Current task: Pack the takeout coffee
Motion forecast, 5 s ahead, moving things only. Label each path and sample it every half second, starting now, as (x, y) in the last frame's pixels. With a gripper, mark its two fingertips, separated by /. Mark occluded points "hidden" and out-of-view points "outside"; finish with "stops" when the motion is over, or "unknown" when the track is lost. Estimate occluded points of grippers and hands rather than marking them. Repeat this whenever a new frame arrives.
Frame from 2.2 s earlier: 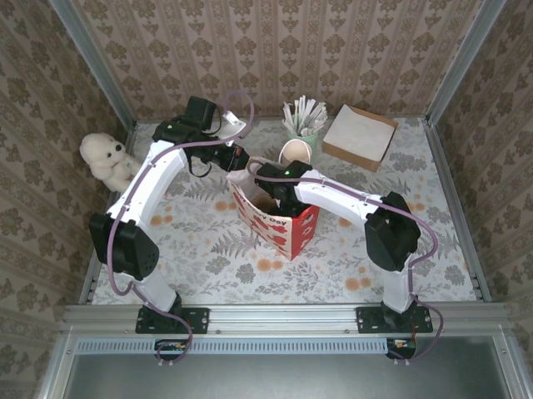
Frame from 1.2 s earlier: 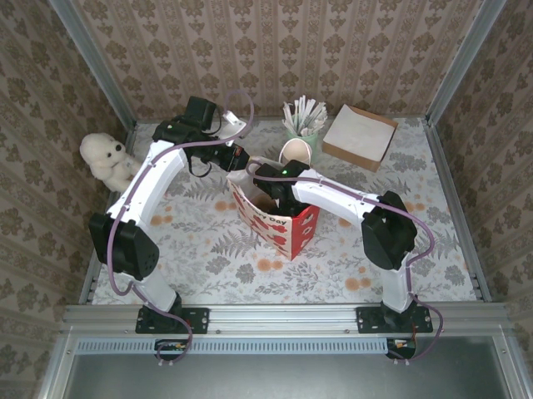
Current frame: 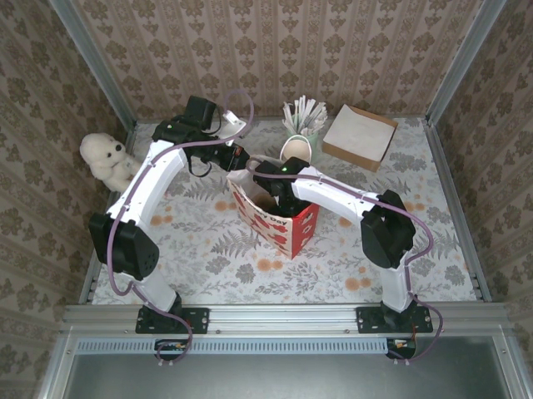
robot's right gripper: (280, 230)/(303, 221) (279, 229)/(303, 220) (276, 226)/(303, 217) (273, 223)/(303, 213) (273, 221)/(302, 211) (269, 216)/(299, 207) (267, 207)/(298, 198) (265, 202)/(296, 192) (267, 201)/(297, 189) (274, 202)/(304, 188) (299, 194)/(331, 198)

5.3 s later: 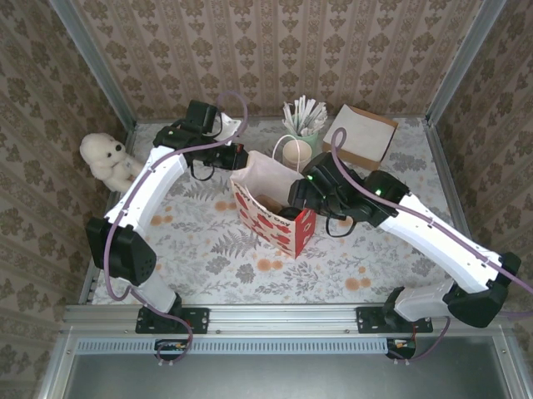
red and white paper bag: (274, 203) (271, 201) (264, 204) (256, 201) (251, 199) (251, 199) (252, 198) stops
coffee cup with black lid: (288, 220) (286, 218) (285, 218) (278, 210) (274, 205) stops
robot's left gripper: (247, 162)/(247, 162) (244, 161)/(244, 161) (237, 172)/(237, 172) (216, 174)/(232, 171) (158, 178)/(184, 164) (171, 218)/(192, 197) (191, 205)/(210, 186) (191, 200)/(211, 181) (162, 186)/(185, 167) (163, 179)/(185, 161) (164, 179)/(187, 161)
robot's right gripper: (296, 195)/(324, 203) (299, 200)/(308, 202) (298, 192)/(301, 192) (287, 181)/(291, 180) (284, 171)/(287, 171) (290, 170)/(293, 169) (286, 166)/(297, 165) (327, 127)/(356, 133) (337, 122)/(348, 128) (323, 126)/(330, 134) (319, 124)/(325, 131)

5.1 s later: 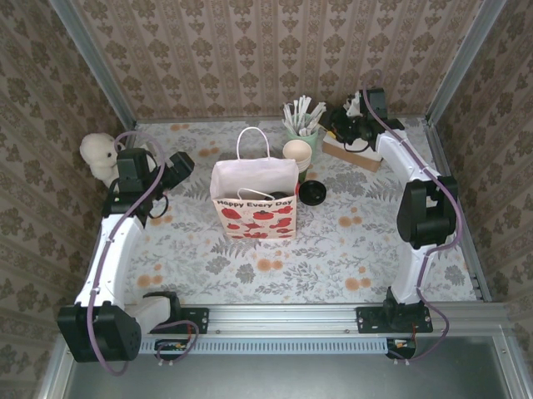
paper-wrapped straw: (313, 121) (313, 121) (312, 123) (312, 124) (312, 124) (314, 124) (317, 125) (338, 127) (296, 165) (252, 183) (255, 188)
robot's left gripper: (164, 179)/(187, 161) (169, 176)/(191, 160) (173, 176)/(194, 160) (173, 177)/(195, 161) (174, 176)/(195, 160) (175, 172)/(196, 158) (177, 167)/(199, 155) (186, 150)/(207, 147) (162, 178)/(187, 163) (184, 200)/(206, 183) (188, 200)/(210, 183)
robot's right gripper: (318, 123)/(325, 129) (321, 120)/(327, 125) (306, 127)/(313, 133) (307, 132)/(312, 137) (310, 132)/(311, 133) (316, 137)/(316, 137) (318, 129)/(319, 129) (352, 134)/(352, 134) (317, 180)/(318, 180) (261, 175)/(261, 175) (261, 179)/(266, 175)

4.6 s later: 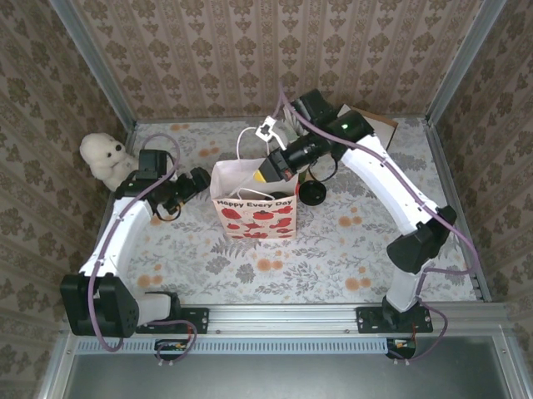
paper-wrapped straw: (244, 185) (257, 189) (271, 194) stops
white napkin: (358, 133) (358, 133) (358, 133) (358, 133) (358, 133) (359, 138) (359, 140) (358, 140) (359, 140) (356, 138) (346, 123)
robot's left gripper: (186, 200)/(208, 183) (188, 200)/(210, 183) (187, 193)/(209, 177) (187, 189)/(209, 173) (186, 190)/(209, 174) (187, 190)/(209, 175) (187, 192)/(209, 177) (187, 194)/(209, 178) (187, 195)/(209, 180) (181, 184)/(206, 172) (186, 136)/(211, 143)
robot's right gripper: (257, 178)/(257, 178) (266, 177)/(274, 172) (338, 148)/(369, 151) (332, 125)/(352, 137) (326, 129)/(340, 138) (328, 153)/(348, 157) (321, 138)/(339, 143) (328, 142)/(335, 144) (332, 144)/(333, 144) (343, 122)/(343, 122) (351, 97)/(352, 97)

